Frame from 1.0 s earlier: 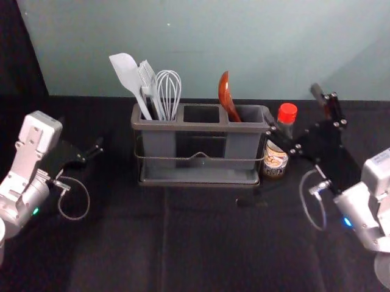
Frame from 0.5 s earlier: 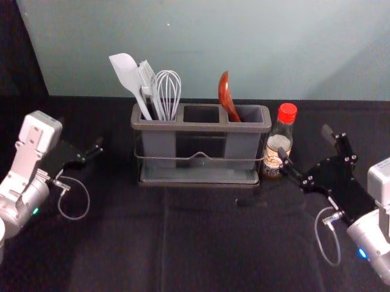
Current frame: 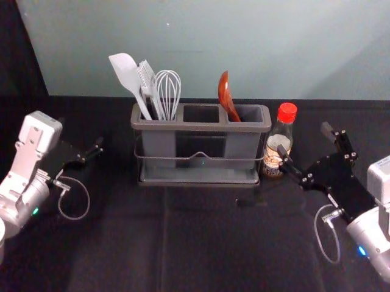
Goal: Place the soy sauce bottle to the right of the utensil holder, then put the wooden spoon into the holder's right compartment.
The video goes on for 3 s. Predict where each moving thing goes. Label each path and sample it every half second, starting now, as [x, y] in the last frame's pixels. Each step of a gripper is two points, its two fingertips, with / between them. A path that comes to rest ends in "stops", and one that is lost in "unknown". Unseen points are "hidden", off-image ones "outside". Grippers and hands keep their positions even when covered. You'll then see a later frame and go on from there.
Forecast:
robot's right gripper: [280, 149]/[321, 127] [289, 163]/[329, 142] [314, 158]/[354, 142] [305, 132]/[342, 115] [296, 121]/[331, 102] stops

